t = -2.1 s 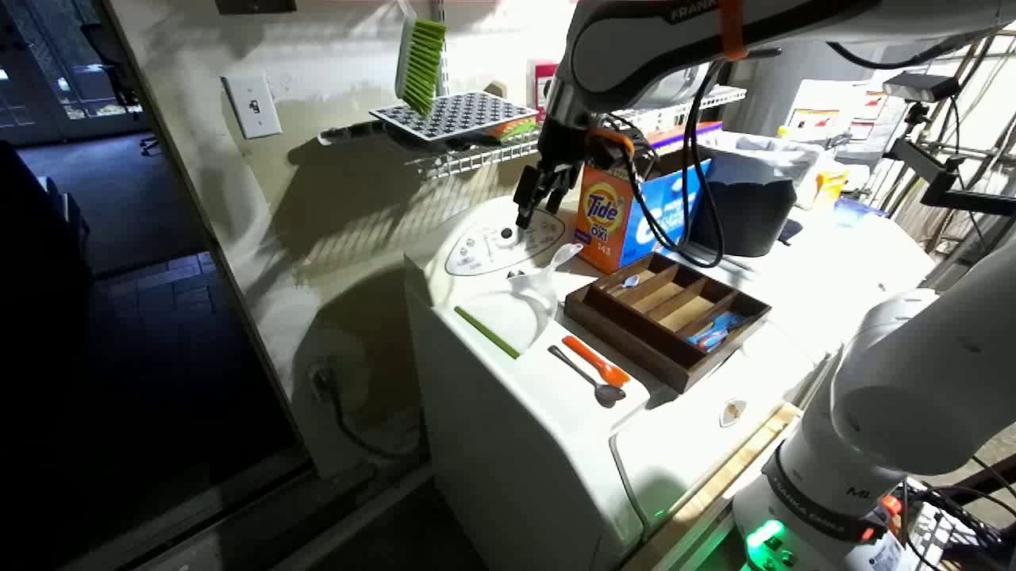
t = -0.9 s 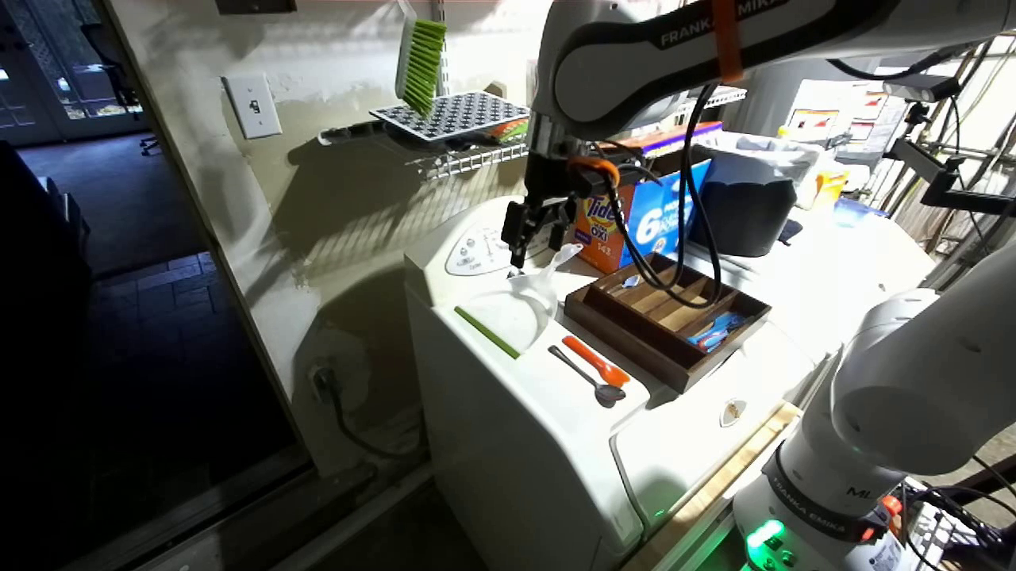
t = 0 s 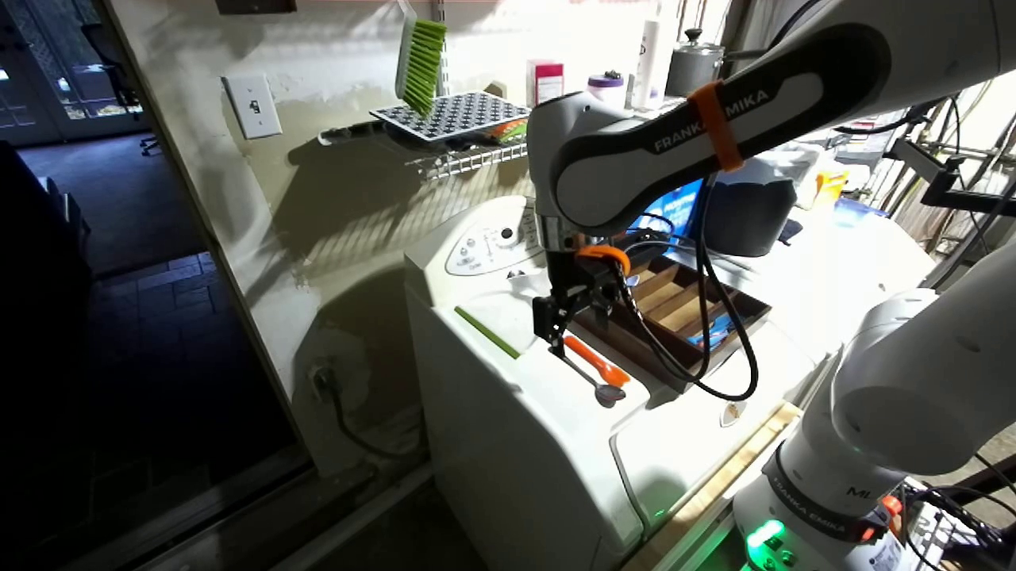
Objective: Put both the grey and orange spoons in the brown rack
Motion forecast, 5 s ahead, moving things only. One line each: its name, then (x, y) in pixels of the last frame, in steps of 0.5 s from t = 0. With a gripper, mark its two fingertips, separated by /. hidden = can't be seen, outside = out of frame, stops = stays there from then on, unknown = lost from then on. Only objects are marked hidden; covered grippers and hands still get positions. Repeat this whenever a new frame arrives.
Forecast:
gripper: (601, 329)/(561, 353) (604, 334)/(563, 358) (595, 352)/(556, 377) (590, 362)/(554, 387) (585, 365)/(549, 389) (583, 369)/(548, 393) (578, 372)/(550, 391) (586, 364)/(550, 387) (576, 370)/(557, 382) (572, 372)/(569, 374) (578, 367)/(575, 368)

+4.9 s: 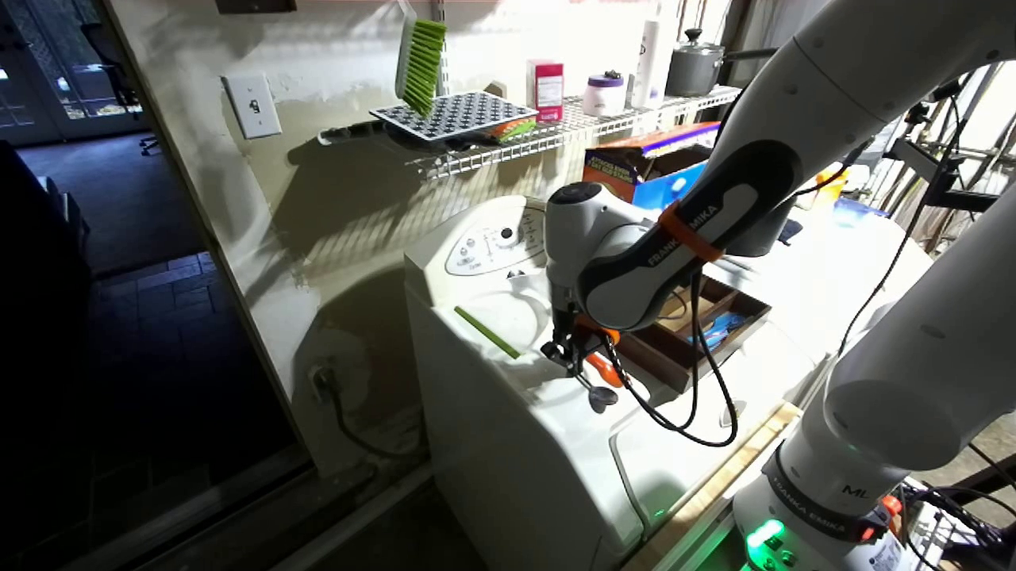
grey spoon: (584, 379) (595, 357) (613, 336) (612, 334) (619, 324) (630, 315) (633, 313) (632, 320) (631, 326) stops
gripper: (576, 370)/(573, 372) (587, 350)/(584, 352) (602, 326)/(599, 328) (602, 326)/(599, 328) (609, 316)/(606, 318) (621, 309)/(618, 311) (628, 307)/(625, 309) (621, 317)/(618, 318) (624, 322)/(621, 323) stops

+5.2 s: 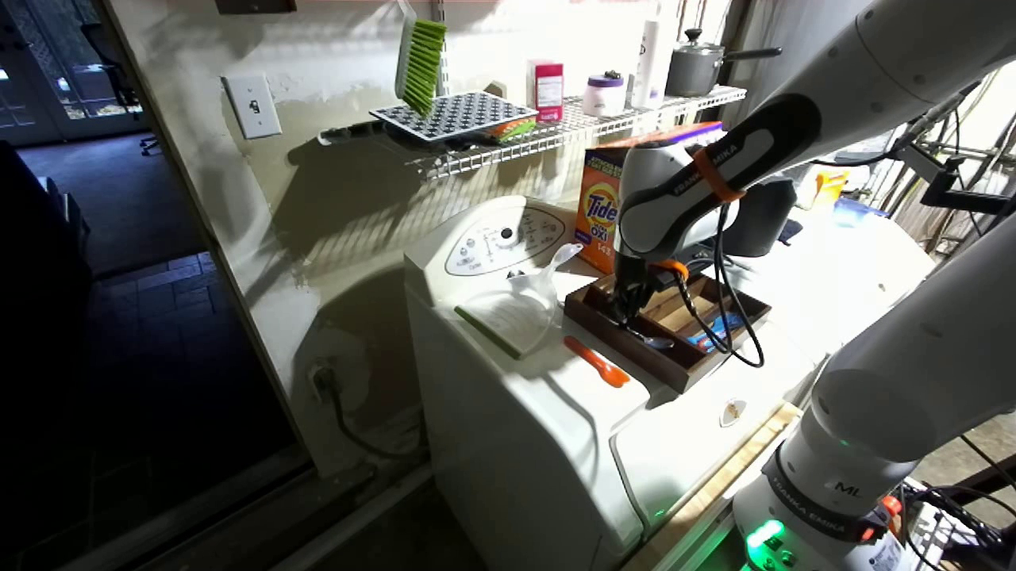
gripper: (627, 327)/(624, 329) (632, 325)/(618, 333) (634, 320)/(617, 330) (624, 311)/(623, 312) (609, 311)/(607, 312) (604, 328)/(585, 340) (610, 333)/(577, 352) (607, 351)/(576, 368) (603, 361)/(580, 373) (593, 361)/(587, 364) (597, 346)/(591, 349)

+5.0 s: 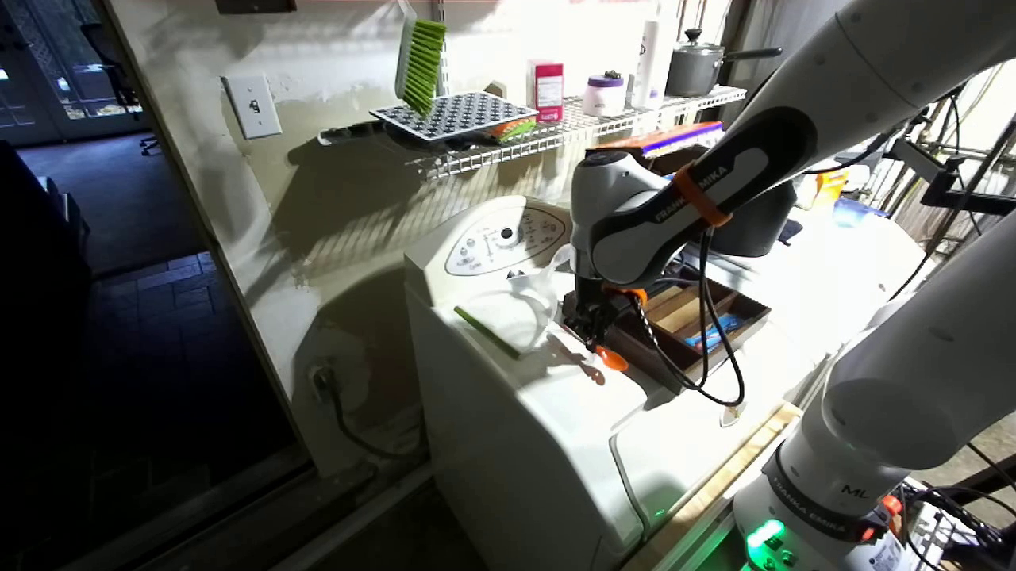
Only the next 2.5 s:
orange spoon: (597, 346) (618, 309) (632, 306) (637, 316) hidden hidden
gripper: (597, 346)/(591, 349) (615, 303)/(610, 306) (639, 299)/(634, 302) (636, 316)/(630, 319) (637, 321)/(628, 327) (640, 300)/(615, 316)

